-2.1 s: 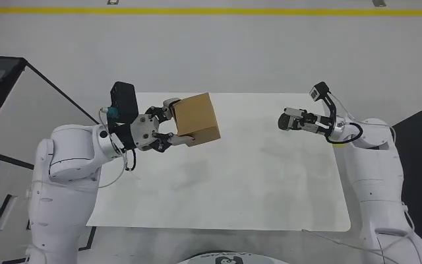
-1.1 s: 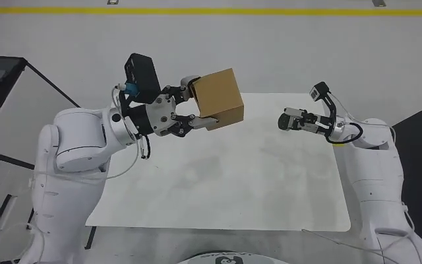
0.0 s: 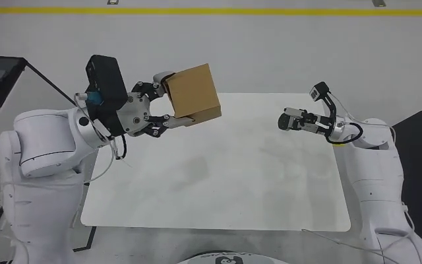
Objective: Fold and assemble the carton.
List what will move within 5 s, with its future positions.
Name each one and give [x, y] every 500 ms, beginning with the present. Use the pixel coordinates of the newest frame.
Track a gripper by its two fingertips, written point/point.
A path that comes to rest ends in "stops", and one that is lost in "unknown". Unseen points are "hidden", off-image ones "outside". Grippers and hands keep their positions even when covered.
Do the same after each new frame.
brown cardboard carton: [192, 95] [189, 100] [186, 105] [194, 106] [205, 106] [204, 101] [202, 99] [197, 94] [190, 89] [186, 90] [190, 112]
robot's left gripper: [180, 78]/[194, 117] [152, 73]/[163, 117] [165, 77]/[177, 128] [176, 78]/[187, 135] [193, 80]/[203, 133] [188, 79]/[199, 128] [190, 89]/[197, 122] [183, 79]/[193, 103] [175, 79]/[190, 107] [164, 67]/[189, 112] [171, 92]/[193, 139]

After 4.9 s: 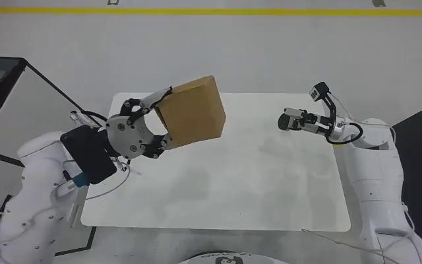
brown cardboard carton: [190, 112] [188, 109] [184, 106] [186, 103] [197, 100] [197, 84] [193, 83] [183, 76] [183, 78] [187, 81] [189, 82]
robot's left gripper: [172, 90]/[193, 136] [166, 87]/[191, 135] [161, 88]/[180, 141] [163, 92]/[178, 148] [176, 89]/[189, 135] [177, 74]/[193, 106] [178, 79]/[182, 90] [181, 86]/[167, 77] [185, 94]/[162, 73] [188, 100]/[160, 72] [194, 105]/[162, 70]

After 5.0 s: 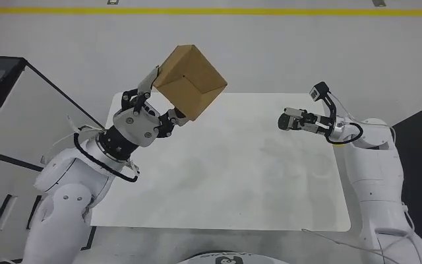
brown cardboard carton: [189, 82] [181, 74] [173, 66] [175, 66] [194, 78] [199, 70] [205, 62] [202, 60] [202, 60] [214, 67] [220, 83]
robot's left gripper: [194, 105]/[162, 70] [192, 100]/[158, 67] [188, 96]/[156, 67] [184, 93]/[157, 67] [199, 105]/[170, 71] [203, 98]/[180, 61] [205, 89]/[184, 51] [195, 82]/[184, 46] [196, 80]/[189, 44] [209, 90]/[199, 53] [216, 110]/[201, 67]

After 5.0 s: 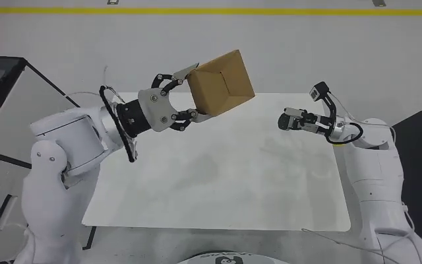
brown cardboard carton: [220, 83] [222, 93] [203, 105] [204, 107] [210, 102] [211, 101] [212, 103] [212, 100] [211, 96] stops
robot's left gripper: [216, 110]/[201, 67] [217, 119]/[203, 74] [202, 140]/[185, 90] [202, 133]/[181, 83] [204, 122]/[194, 91] [201, 104]/[201, 99] [200, 95]/[207, 106] [199, 81]/[211, 122] [200, 76]/[212, 122] [200, 72]/[211, 122] [202, 83]/[212, 121]

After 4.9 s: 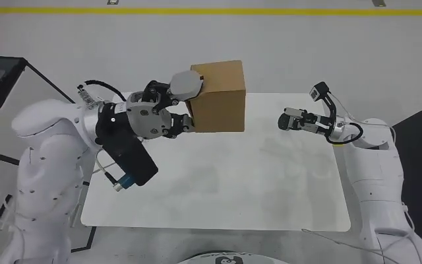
brown cardboard carton: [216, 96] [202, 85] [197, 71] [196, 79] [196, 93] [200, 112] [216, 141] [225, 149] [238, 147] [233, 151] [227, 155]
robot's left gripper: [204, 81]/[214, 122] [181, 67]/[200, 111] [179, 54]/[202, 98] [175, 66]/[198, 104] [170, 82]/[192, 114] [187, 104]/[205, 135] [201, 128]/[216, 156] [218, 134]/[221, 166] [233, 130]/[232, 161] [229, 137]/[228, 165] [223, 140]/[221, 165]

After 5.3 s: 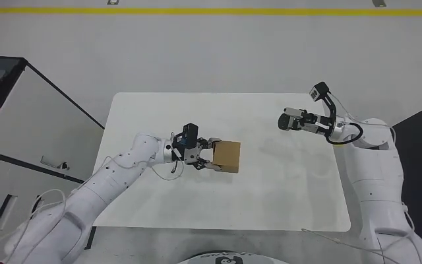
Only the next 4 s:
robot's left gripper: [223, 143]/[222, 167] [220, 144]/[220, 166] [216, 142]/[218, 162] [215, 144]/[217, 164] [212, 140]/[216, 169] [198, 132]/[204, 165] [175, 125]/[184, 159] [157, 125]/[166, 163] [157, 125]/[166, 163]

